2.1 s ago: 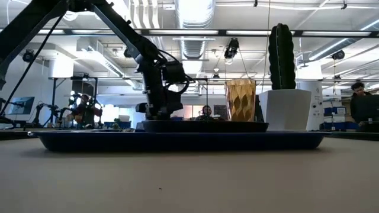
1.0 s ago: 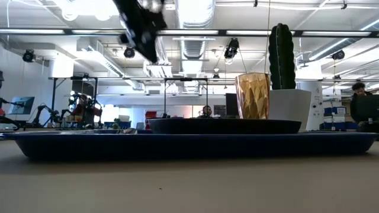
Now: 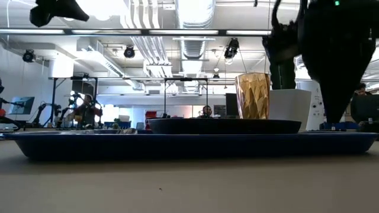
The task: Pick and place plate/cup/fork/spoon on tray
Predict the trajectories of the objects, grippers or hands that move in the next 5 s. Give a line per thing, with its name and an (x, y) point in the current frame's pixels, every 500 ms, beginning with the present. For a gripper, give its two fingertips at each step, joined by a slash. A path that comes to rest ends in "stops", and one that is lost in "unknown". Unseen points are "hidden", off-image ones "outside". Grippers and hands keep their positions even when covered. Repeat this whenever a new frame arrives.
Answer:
blue tray: (192, 146) (177, 146) (172, 146) (169, 146) (165, 146) stops
black plate: (224, 127) (209, 127) (203, 127) (199, 127) (190, 127) (185, 127) stops
silver cutlery: (127, 131) (118, 131) (115, 131) (112, 131) (106, 132) (101, 132) stops
robot's left gripper: (90, 21)/(91, 20) (95, 25)/(95, 25) (96, 23)/(97, 22) (96, 21)/(96, 21) (96, 21)/(96, 20) (95, 24)/(95, 23) (102, 32)/(102, 31) (113, 40)/(113, 39) (114, 35)/(114, 35) (113, 34)/(113, 33) (89, 69)/(89, 68)
robot's right gripper: (327, 128)/(327, 128) (324, 162)/(324, 162) (277, 125)/(277, 125) (300, 148)/(300, 148) (289, 171)/(290, 171) (260, 122)/(260, 122) outside outside outside outside outside

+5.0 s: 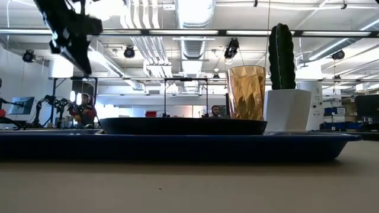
blue tray: (162, 147) (162, 147) (162, 147) (164, 147) (169, 147) (173, 147) stops
black plate: (184, 127) (184, 127) (184, 127) (185, 127) (190, 127) (193, 127) stops
silver cutlery: (100, 132) (100, 132) (100, 132) (101, 132) (106, 132) (109, 132) stops
robot's left gripper: (89, 69)/(89, 68) (91, 107)/(92, 106) (78, 126)/(79, 125) (73, 136)/(73, 136) (78, 140)/(79, 140) (98, 130)/(98, 130) (87, 97)/(88, 97) (88, 85)/(89, 84) (71, 116)/(71, 116) (66, 141)/(66, 141) (73, 133)/(74, 133)
robot's right gripper: outside outside outside outside outside outside (197, 5)/(197, 5) (183, 88)/(183, 89) outside outside outside

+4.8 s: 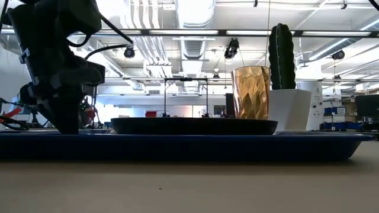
robot's left gripper: (73, 137)/(73, 137) (82, 98)/(82, 98) (97, 33)/(98, 33) (81, 11)/(81, 10) outside outside outside (46, 23)/(44, 22) (61, 33)/(59, 32) (62, 47)/(60, 46) (62, 61)/(60, 60)
robot's right gripper: outside outside outside outside outside outside outside outside outside (319, 39)/(319, 40) (317, 56)/(317, 56)

